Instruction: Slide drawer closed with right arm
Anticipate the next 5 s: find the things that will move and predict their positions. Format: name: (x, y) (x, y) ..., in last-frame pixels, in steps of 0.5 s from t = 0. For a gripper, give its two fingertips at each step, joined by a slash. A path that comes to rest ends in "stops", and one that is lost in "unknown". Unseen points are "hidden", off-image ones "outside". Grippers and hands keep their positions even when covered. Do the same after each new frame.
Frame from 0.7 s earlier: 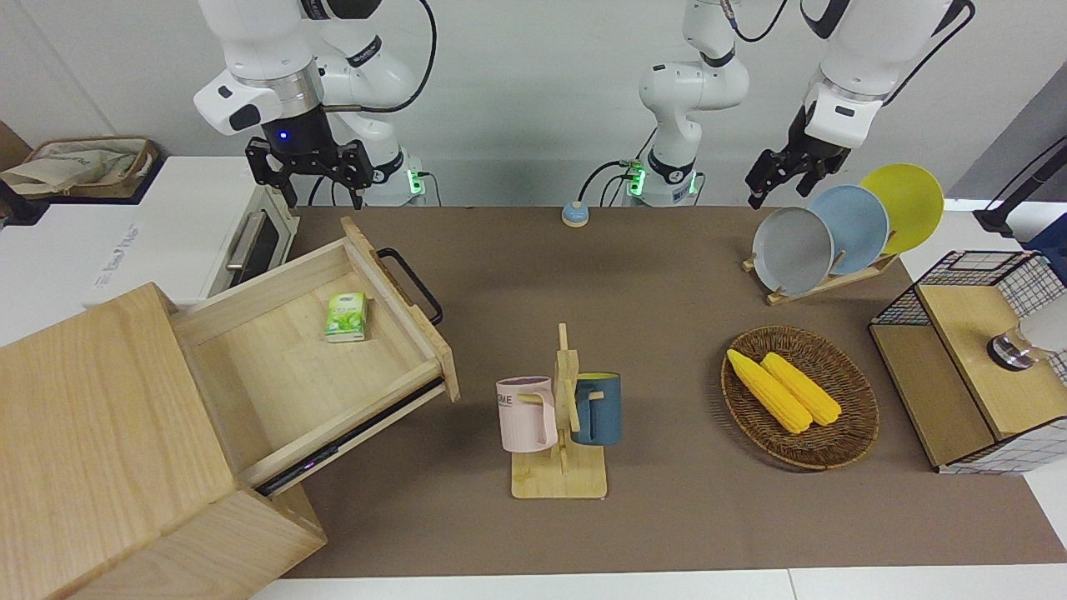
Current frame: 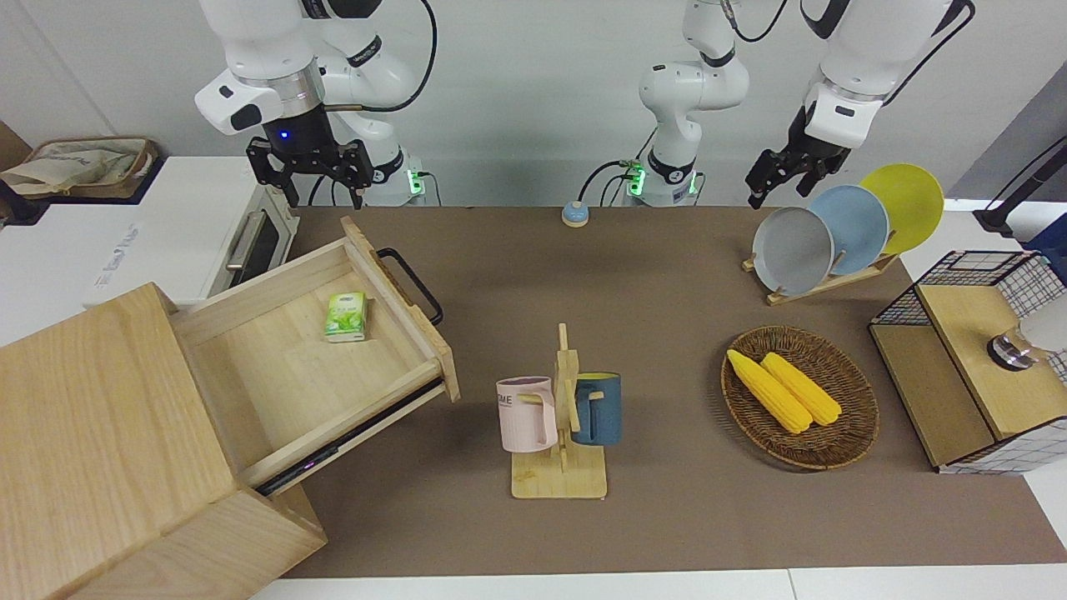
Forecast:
left gripper: (292, 207)/(358, 208) (303, 208)/(347, 210) (322, 207)/(348, 208) (345, 204)/(355, 204) (386, 211)/(393, 211) (432, 220)/(439, 220) (477, 229)/(484, 229) (483, 244)/(490, 244) (482, 260)/(489, 260) (482, 276)/(489, 276) (441, 295)/(447, 294)

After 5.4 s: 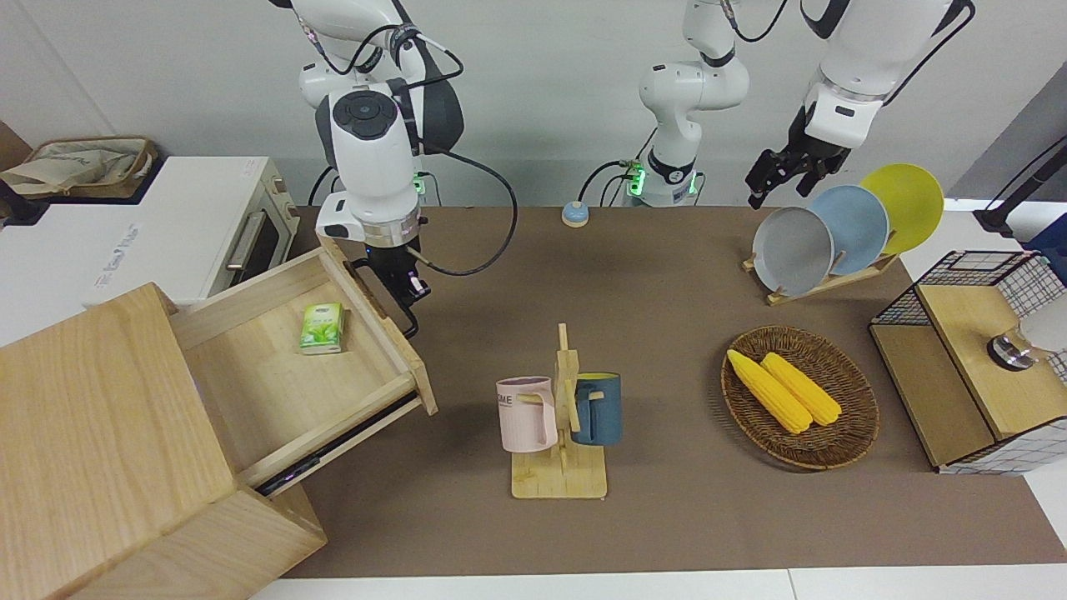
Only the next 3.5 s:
wooden drawer with black handle: (287, 368) (259, 383) (224, 404) (182, 429) (155, 446) (130, 462) stops
small green box: (322, 328) (294, 341) (259, 360) (215, 383) hidden hidden hidden hidden
left gripper: (405, 308)/(412, 307) (374, 316)/(381, 314) (339, 329)/(346, 327) (295, 345)/(302, 344) (271, 350)/(278, 349) (249, 351)/(258, 349) (258, 291)/(293, 292) (266, 231)/(328, 235)

